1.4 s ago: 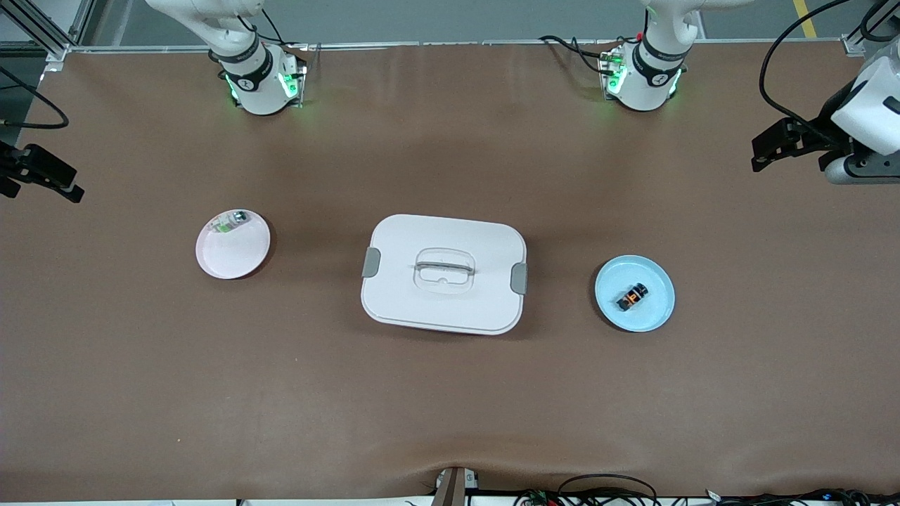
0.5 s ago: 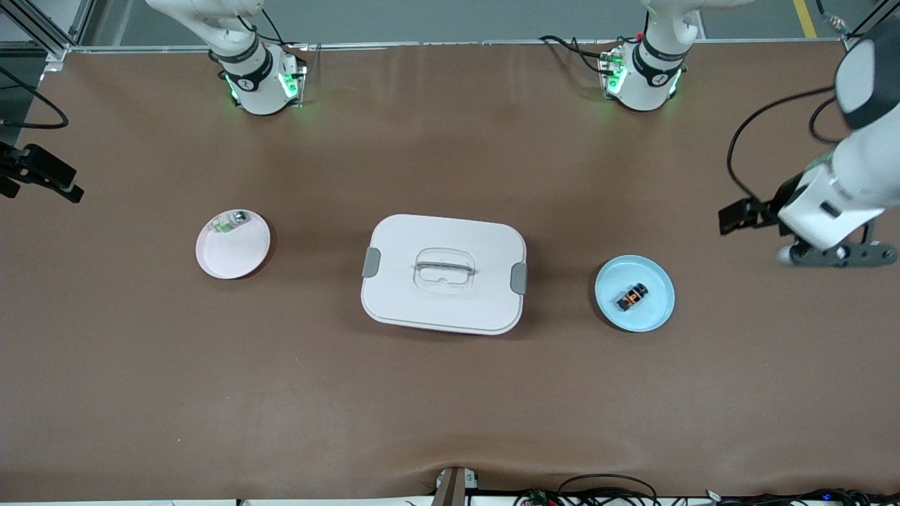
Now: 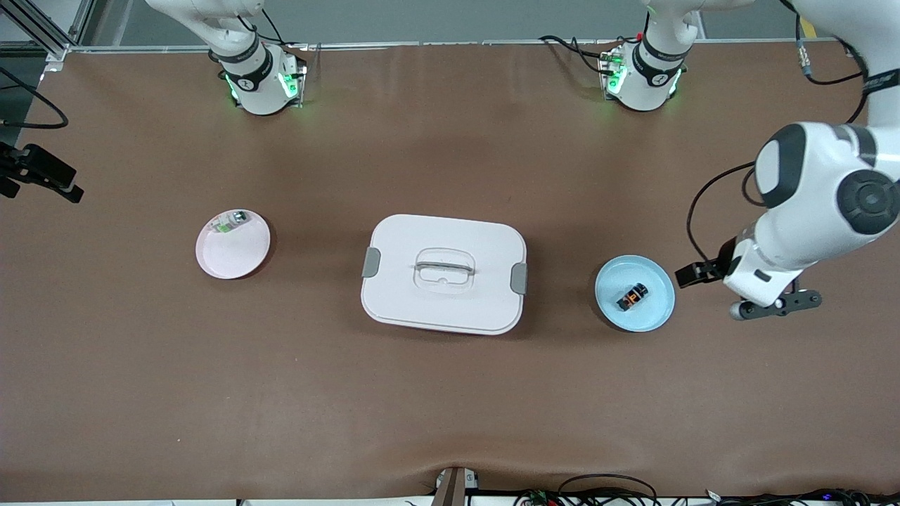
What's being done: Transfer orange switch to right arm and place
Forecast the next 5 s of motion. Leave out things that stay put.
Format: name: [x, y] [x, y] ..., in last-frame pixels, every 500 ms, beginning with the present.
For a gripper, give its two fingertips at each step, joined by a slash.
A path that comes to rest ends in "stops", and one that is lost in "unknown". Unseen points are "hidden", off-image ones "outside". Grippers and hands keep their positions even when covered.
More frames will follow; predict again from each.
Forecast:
orange and black switch: [633, 297] [633, 297] [633, 297] [633, 297] [630, 297] [622, 301] [588, 296] [522, 271] [461, 237] [414, 204] [383, 188]
robot's left gripper: [682, 284]/[726, 275] [650, 303]/[684, 284] [625, 305]/[655, 285] [622, 302]/[650, 282] [619, 300]/[648, 281] [621, 305]/[642, 289] [587, 301]/[608, 282] [515, 277]/[533, 252] [447, 236]/[462, 208] [404, 209]/[418, 177] [377, 195]/[386, 159]
robot's right gripper: [18, 193]/[78, 197] [18, 193]/[78, 198] [18, 193]/[78, 198] [18, 193]/[78, 198] [18, 193]/[78, 198] [18, 193]/[78, 197] [18, 193]/[78, 197] [27, 194]/[86, 198] [96, 176]/[155, 171] [183, 172]/[228, 164] [255, 164]/[290, 163]

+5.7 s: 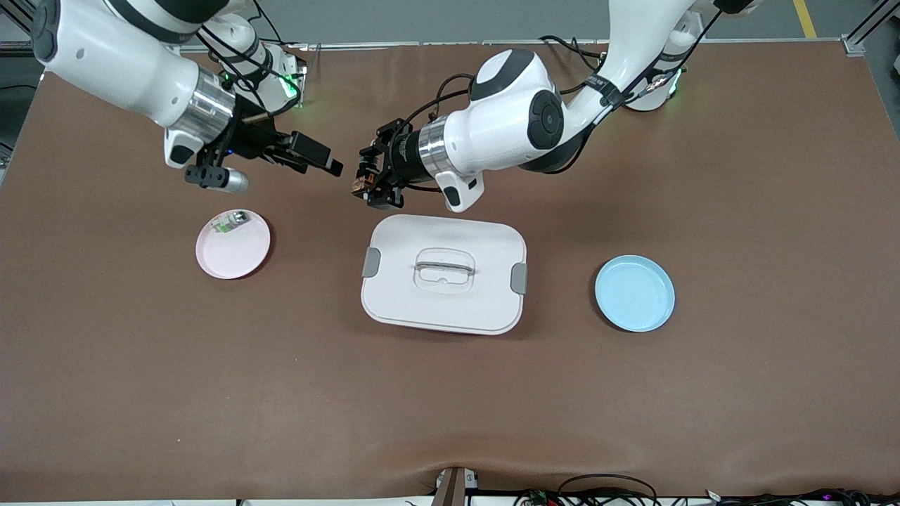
orange and black switch: [361, 183] [361, 182] [360, 182] [360, 181] [360, 180] [360, 180] [360, 181] [357, 188] [307, 197] [254, 206] [211, 221]
robot's left gripper: [357, 193]/[362, 157] [356, 192]/[360, 155] [355, 192]/[360, 156] [353, 192]/[358, 156] [352, 192]/[356, 155] [352, 192]/[356, 155] [352, 193]/[355, 156] [356, 205]/[362, 156] [422, 251]/[430, 205] [506, 283]/[530, 246] [615, 302]/[657, 281]
robot's right gripper: [308, 168]/[340, 170] [327, 177]/[356, 182] [345, 166]/[378, 163] [343, 172]/[377, 164] [344, 176]/[378, 168] [351, 177]/[376, 171] [360, 178]/[376, 175] [360, 182]/[375, 179] [329, 183]/[345, 179] [249, 197]/[267, 188] [193, 220]/[209, 205]

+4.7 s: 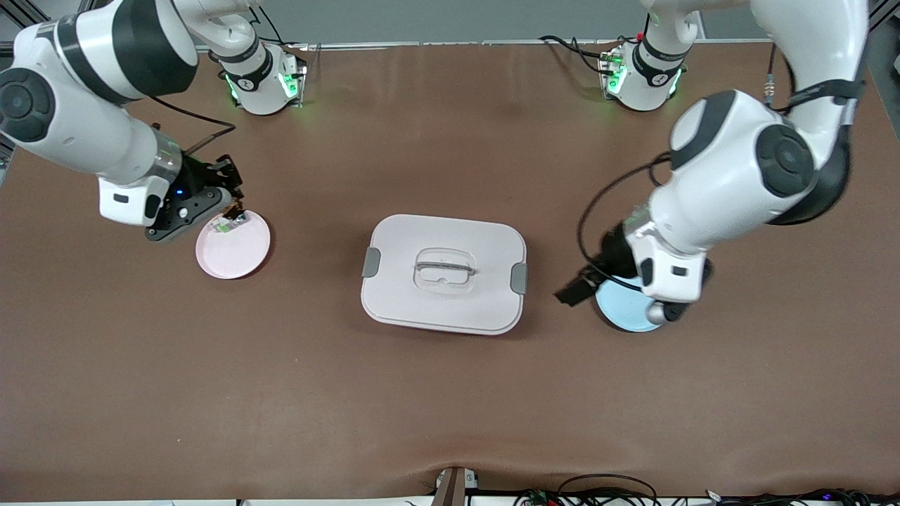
orange and black switch: [231, 209] [197, 229] [189, 242] [203, 247] [217, 253] [227, 256] stops
robot's left gripper: [559, 297]/[589, 265] [630, 292]/[680, 281] [681, 279]/[738, 274] [705, 237]/[766, 233] [754, 199]/[815, 193] [760, 182]/[821, 175] [757, 174]/[817, 168] [765, 179]/[827, 176] [775, 180]/[838, 176] [765, 178]/[828, 176] [766, 179]/[829, 176]
robot's right gripper: [222, 205]/[240, 194] [185, 236]/[198, 220] [179, 249]/[190, 234] [199, 253]/[209, 238] [213, 261]/[221, 247] [221, 263]/[228, 248] [225, 262]/[232, 248] [225, 262]/[232, 247] [217, 270]/[232, 238] [200, 264]/[228, 239] [189, 254]/[226, 246]

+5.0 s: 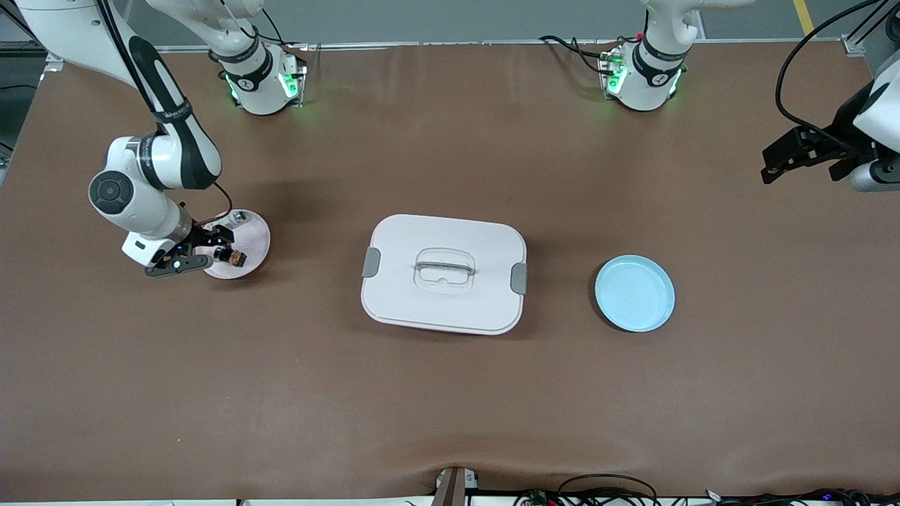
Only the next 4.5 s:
robot's right gripper: [189, 254]/[226, 246] [180, 254]/[218, 255] [156, 248]/[197, 250] [129, 244]/[171, 251] [92, 241]/[138, 248] [62, 223]/[113, 229] [52, 211]/[104, 218] [52, 212]/[104, 219] [53, 212]/[105, 219] [44, 213]/[97, 220]

